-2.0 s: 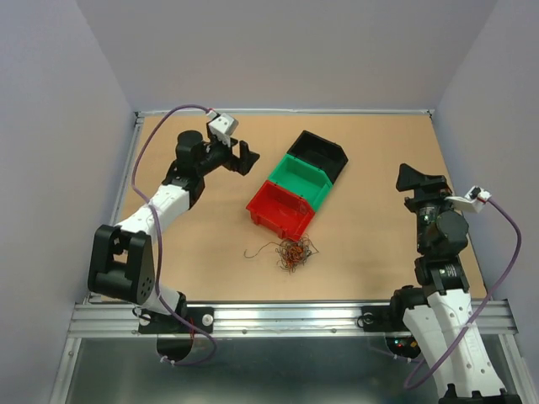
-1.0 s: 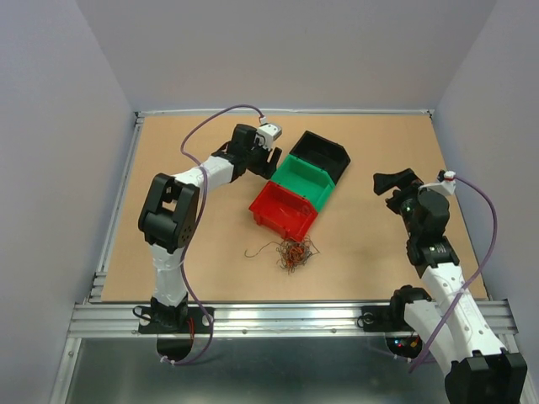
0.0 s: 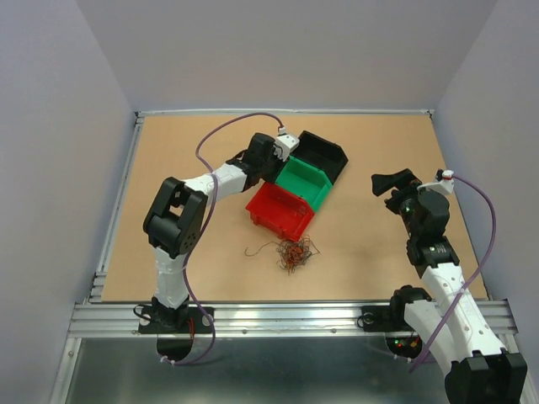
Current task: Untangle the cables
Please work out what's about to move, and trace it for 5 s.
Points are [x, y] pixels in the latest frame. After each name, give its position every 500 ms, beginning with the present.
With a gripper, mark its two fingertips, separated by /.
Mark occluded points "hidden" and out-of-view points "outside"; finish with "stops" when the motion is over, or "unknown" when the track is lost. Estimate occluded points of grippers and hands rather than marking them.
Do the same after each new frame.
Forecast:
red bin: [280, 210] [241, 188] [221, 178] stops
green bin: [300, 183] [263, 159] [235, 149] stops
black bin: [318, 156] [280, 134] [248, 123] stops
tangle of orange and dark cables: [293, 253] [291, 254] [291, 254] [291, 254] [290, 247] [295, 222] [312, 210] [316, 206] [323, 204] [330, 203] [330, 202]
thin dark cable: [271, 247] [273, 263] [273, 263] [273, 263] [273, 258] [280, 232] [295, 209] [306, 207] [310, 205] [314, 203] [316, 201]
thin dark cable: [293, 253] [291, 252] [291, 252] [291, 252] [290, 246] [291, 225] hidden [316, 206] [322, 204] [328, 203] [329, 202]
robot's left gripper: [275, 170]/[279, 174] [240, 147]/[243, 149] [223, 133]/[232, 138] [210, 135]/[234, 146] [227, 139]/[250, 155] [259, 153]/[278, 177] [276, 176]/[289, 201] [286, 187]/[297, 211] [289, 191]/[296, 205] [293, 201]/[293, 201] [290, 188]/[297, 204]
robot's right gripper: [374, 175]/[391, 189] [362, 179]/[380, 190] [321, 194]/[339, 195] [284, 228]/[303, 217] [290, 252]/[290, 252] [302, 209]/[302, 209] [300, 200]/[326, 196] [318, 193]/[340, 198] [314, 200]/[330, 204] [328, 201]/[328, 201] [336, 199]/[336, 199]

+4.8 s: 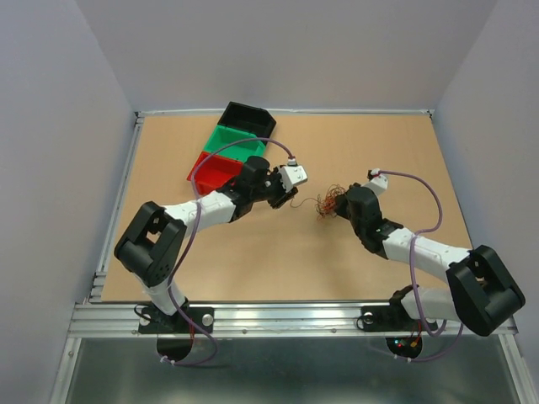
tangle of orange and dark cables: [331, 202] [328, 203] [326, 203] [322, 204] [316, 204] stops
thin dark cable: [315, 202] [317, 200] [318, 198] [316, 190] [303, 174] [294, 161] [288, 144] [283, 127] [284, 116] [292, 129] [300, 173]
thin dark cable: [330, 202] [327, 203] [324, 204] [321, 205] [315, 206] [312, 207] [311, 208] stops
robot's left gripper: [289, 185]/[294, 197] [299, 199]/[304, 214] [306, 207]/[306, 207] [311, 163]/[311, 163] [271, 102]/[271, 102] [284, 129]/[284, 129] [286, 133]/[286, 133] [278, 81]/[278, 81] [205, 19]/[205, 19] [252, 88]/[252, 88] [282, 154]/[282, 154]
robot's right gripper: [338, 196]/[338, 196] [333, 199]/[333, 199] [331, 200]/[331, 200] [331, 201]/[331, 201] [335, 197]/[335, 197] [317, 194]/[337, 194] [291, 190]/[311, 181] [294, 192]/[300, 190] [313, 184]/[313, 184] [319, 170]/[319, 170] [310, 175]/[310, 175]

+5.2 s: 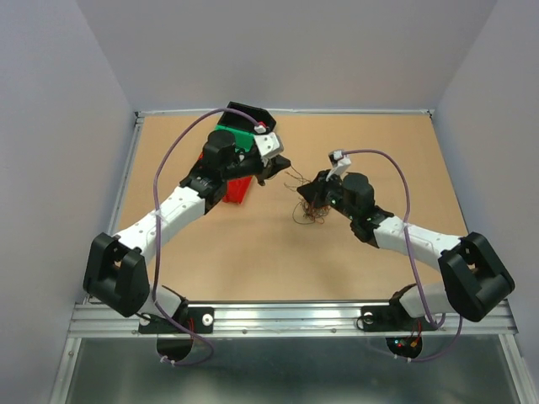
thin dark cable: [296, 179] [290, 191] [291, 194] [292, 197] [289, 200] [276, 174] [237, 154] [226, 156] [222, 163] [221, 171] [221, 175]
robot's left gripper: [291, 163]/[291, 163] [296, 175]/[296, 177] [295, 178]/[296, 181] [294, 179]/[297, 187] [296, 185]/[296, 185] [274, 162]/[274, 162] [236, 138]/[236, 138] [211, 138]/[211, 138] [211, 162]/[211, 162] [213, 175]/[213, 175] [208, 164]/[215, 167]
robot's right gripper: [297, 188]/[297, 188] [291, 191]/[291, 191] [295, 190]/[295, 190] [297, 191]/[297, 191] [295, 192]/[296, 192] [295, 185]/[311, 183] [295, 186]/[313, 185] [295, 187]/[313, 185] [295, 186]/[314, 185] [295, 191]/[314, 189] [296, 190]/[315, 190]

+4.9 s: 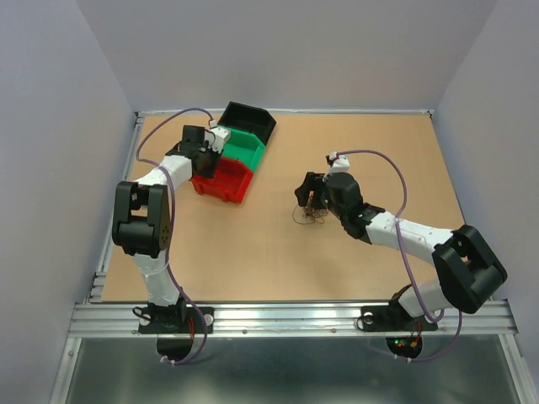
tangle of orange and dark cables: [313, 208] [313, 208] [313, 208] [314, 206] [315, 205] [316, 204] [312, 202] [295, 208] [302, 210] [292, 208] [294, 202]
thin dark cable: [309, 210] [309, 210] [309, 210] [309, 210] [309, 210] [310, 209] [306, 203] [293, 201] [297, 203] [290, 199] [290, 192]
robot's left gripper: [210, 170]/[215, 173] [206, 157]/[216, 162] [244, 156]/[257, 171] [297, 168]/[306, 185] [309, 175]/[316, 192] [309, 191]/[309, 191] [307, 187]/[307, 187] [304, 185]/[304, 185] [303, 185]/[303, 185] [299, 177]/[299, 177] [296, 172]/[296, 172]
robot's right gripper: [296, 190]/[315, 189] [297, 190]/[316, 190] [303, 188]/[323, 190] [331, 169]/[348, 176] [336, 171]/[353, 178] [335, 169]/[352, 177] [328, 176]/[345, 180] [316, 181]/[332, 183] [301, 186]/[312, 184] [292, 195]/[301, 193] [295, 188]/[304, 185]

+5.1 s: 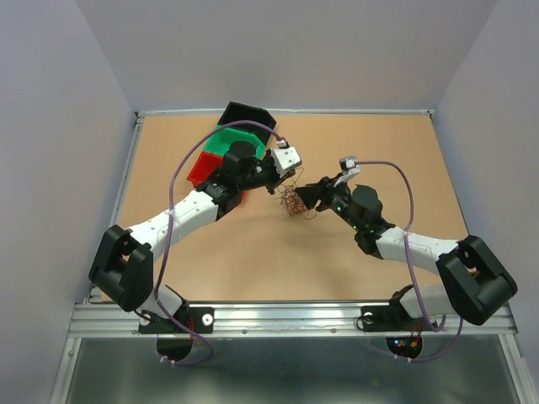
tangle of orange and dark cables: [296, 201] [295, 215] [291, 218] [282, 200] [296, 194] [312, 193] [322, 196] stops
thin dark cable: [291, 191] [292, 204] [288, 192] [266, 154] [230, 122] [216, 100] [233, 97] [228, 114] [227, 128] [220, 112] [217, 93]
robot's left gripper: [295, 172]/[295, 172] [301, 183]/[301, 183] [291, 160]/[291, 160] [245, 80]/[245, 80] [191, 32]/[191, 32] [201, 32]/[201, 32] [211, 47]/[211, 47] [215, 72]/[215, 72] [206, 83]/[206, 83] [198, 63]/[198, 63] [196, 43]/[196, 43]
robot's right gripper: [295, 189]/[304, 186] [291, 197]/[300, 194] [279, 205]/[287, 203] [277, 196]/[283, 196] [292, 200]/[294, 201] [319, 183]/[321, 184] [322, 175]/[343, 188] stops

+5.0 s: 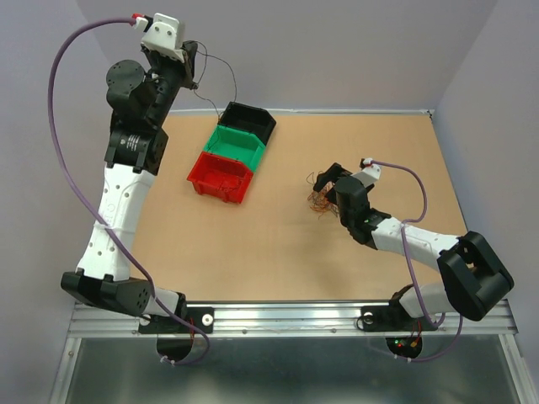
thin dark cable: [217, 94] [211, 78] [210, 77] [224, 111] [226, 136] [225, 158] [224, 175] [223, 181] stops
robot's left gripper: [196, 43]/[196, 43] [187, 24]/[187, 24] [181, 13]/[181, 13] [204, 50]/[204, 50] [211, 102]/[211, 102] [210, 134]/[210, 134] [204, 144]/[204, 144] [201, 159]/[201, 159] stops
robot's right gripper: [320, 175]/[342, 186] [319, 175]/[341, 186] [318, 176]/[340, 186] [317, 175]/[339, 186] [316, 176]/[339, 186] [314, 176]/[336, 186] [312, 177]/[334, 186] [298, 188]/[316, 190] [263, 203]/[277, 194] [229, 195]/[241, 181] [220, 194]/[229, 182]

